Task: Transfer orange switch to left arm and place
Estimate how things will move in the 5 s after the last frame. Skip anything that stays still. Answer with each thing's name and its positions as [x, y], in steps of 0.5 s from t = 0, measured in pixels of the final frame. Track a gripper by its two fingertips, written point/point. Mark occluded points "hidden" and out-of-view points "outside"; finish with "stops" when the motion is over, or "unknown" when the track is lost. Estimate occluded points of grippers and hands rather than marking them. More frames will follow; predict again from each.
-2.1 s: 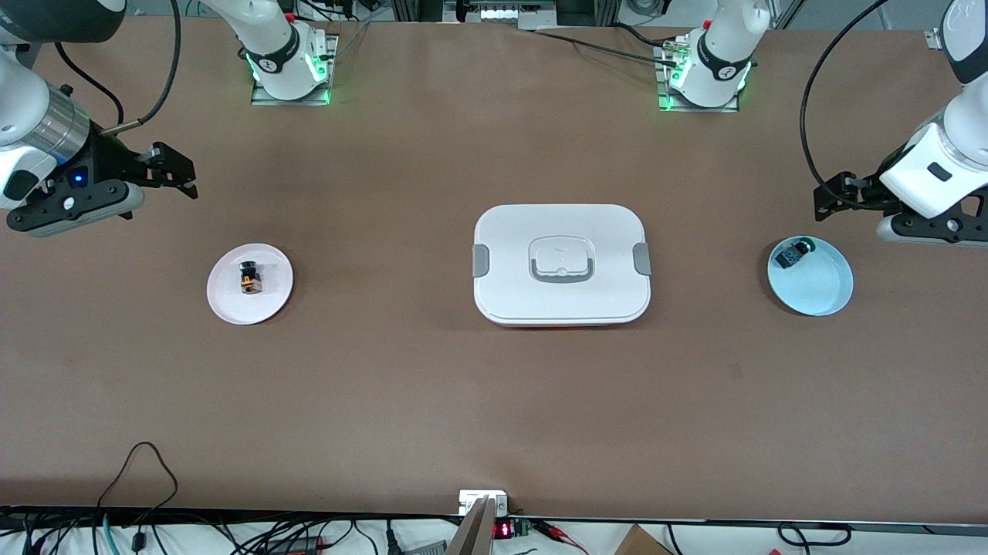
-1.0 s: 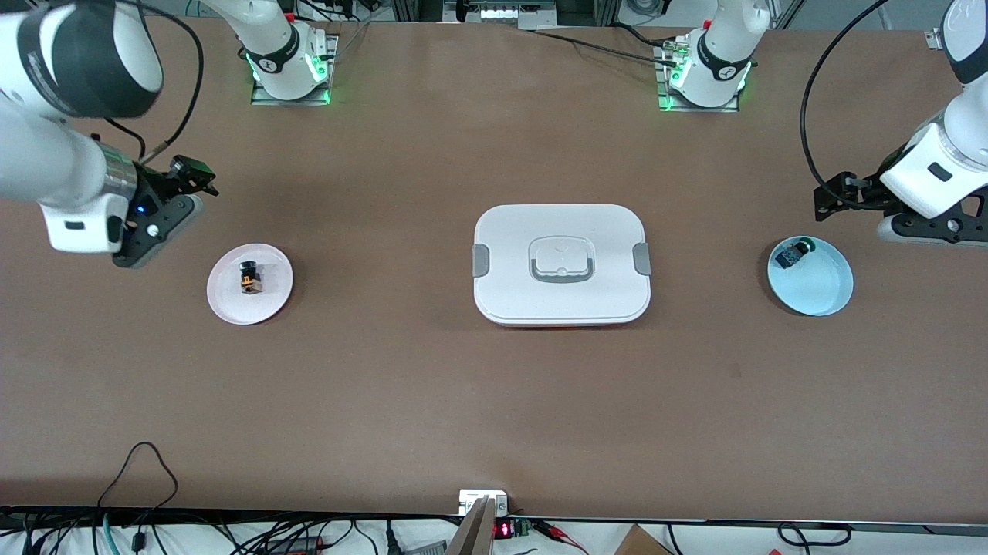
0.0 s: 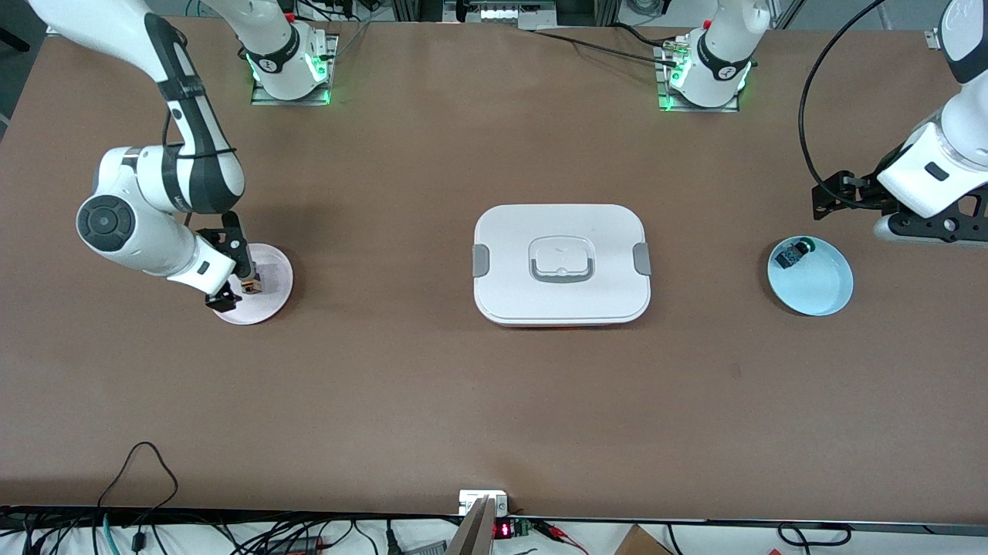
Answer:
orange and black switch: [250, 277] [250, 277] [250, 277] [250, 277] [250, 277] [250, 277] [250, 277] [250, 277] [252, 277] [289, 272] [408, 249]
robot's left gripper: [817, 214]/[880, 219] [822, 213]/[885, 216] [822, 211]/[885, 215] [822, 211]/[885, 215] [822, 211]/[885, 214] [822, 211]/[884, 214] [822, 211]/[884, 214] [822, 211]/[884, 214] [822, 211]/[884, 214] [821, 210]/[883, 213] [792, 193]/[846, 198]
robot's right gripper: [234, 299]/[225, 258] [250, 302]/[236, 266] [249, 294]/[239, 258] [250, 294]/[240, 257] [251, 294]/[242, 258] [251, 293]/[243, 257] [252, 292]/[245, 259] [253, 289]/[247, 262] [256, 289]/[250, 262] [294, 286]/[286, 257] [410, 269]/[407, 233]

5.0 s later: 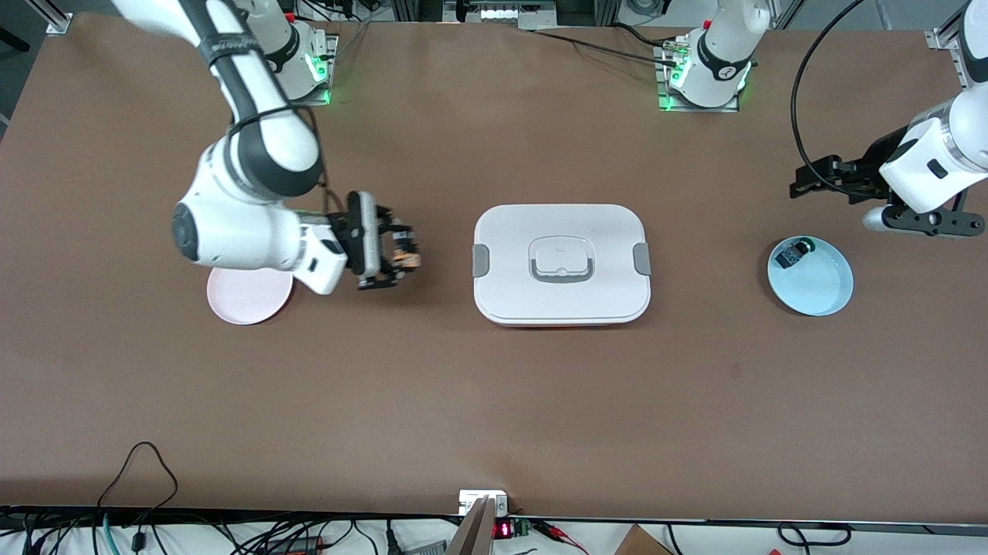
orange and black switch: [404, 250] [478, 239] [543, 232] [572, 232] [574, 233] [574, 233] [574, 233] [574, 233] [575, 233] [589, 231] [641, 220]
robot's left gripper: [793, 193]/[848, 199] [737, 174]/[767, 184] [683, 198]/[691, 199] [657, 225]/[649, 220] [608, 252]/[596, 242] [570, 248]/[561, 240] [571, 238]/[562, 230] [573, 240]/[566, 233] [572, 239]/[567, 235] [582, 233]/[580, 231] [633, 220]/[637, 224]
robot's right gripper: [406, 270]/[403, 234] [494, 259]/[498, 220] [551, 252]/[559, 210] [575, 255]/[585, 212] [575, 255]/[585, 212] [575, 255]/[585, 212] [575, 255]/[585, 212] [575, 255]/[585, 212] [576, 256]/[586, 213] [572, 260]/[584, 206] [539, 284]/[550, 224]

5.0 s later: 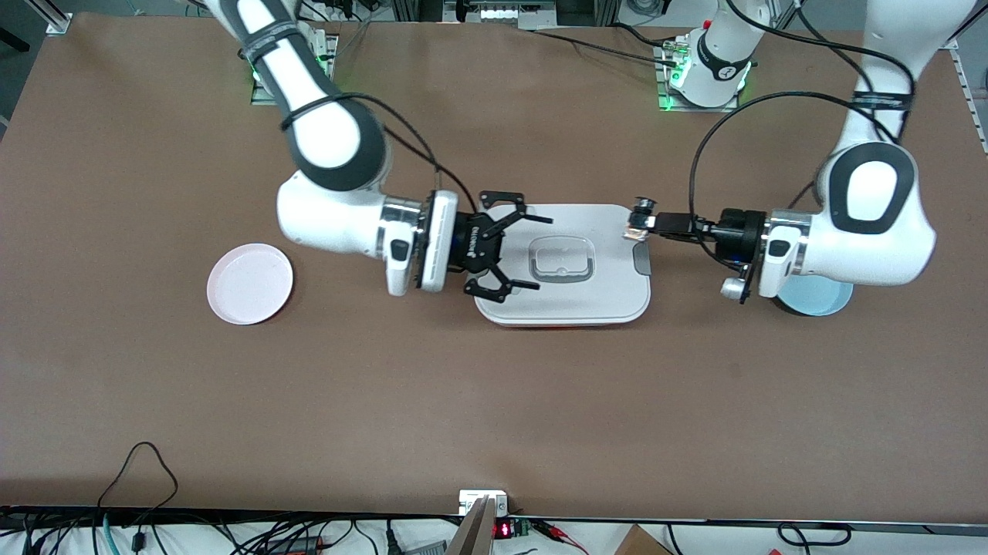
orange and black switch: [639, 220] [713, 222] [750, 225] hidden hidden hidden hidden [817, 288] stops
robot's left gripper: [631, 221]/[635, 224] [709, 217]/[721, 225] [777, 230]/[790, 243] [807, 263]/[815, 278] [815, 277]/[819, 291] [810, 280]/[814, 296] [816, 258]/[827, 299] [839, 214]/[869, 255] [836, 194]/[894, 214] [832, 227]/[894, 226] [824, 207]/[884, 204]
robot's right gripper: [540, 283]/[552, 224] [424, 292]/[422, 231] [303, 272]/[301, 213] [225, 228]/[253, 178] [159, 211]/[212, 181] [140, 210]/[195, 185] [137, 201]/[193, 183] [117, 206]/[175, 192] stops

